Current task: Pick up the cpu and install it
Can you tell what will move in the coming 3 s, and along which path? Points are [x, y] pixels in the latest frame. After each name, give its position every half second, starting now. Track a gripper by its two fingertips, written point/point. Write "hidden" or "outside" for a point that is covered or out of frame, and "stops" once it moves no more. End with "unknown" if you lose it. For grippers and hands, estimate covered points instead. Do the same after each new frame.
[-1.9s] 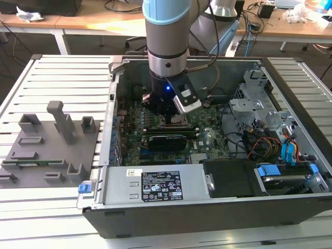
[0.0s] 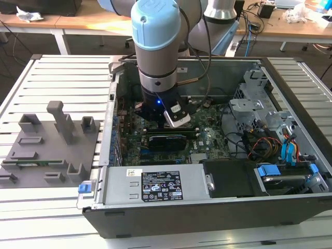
gripper: [161, 127]/[161, 127] [160, 124]/[160, 124] [161, 119]/[161, 119] [164, 118]/[163, 118] [171, 118]/[171, 118] [175, 114]/[174, 114] [176, 114]/[175, 114]

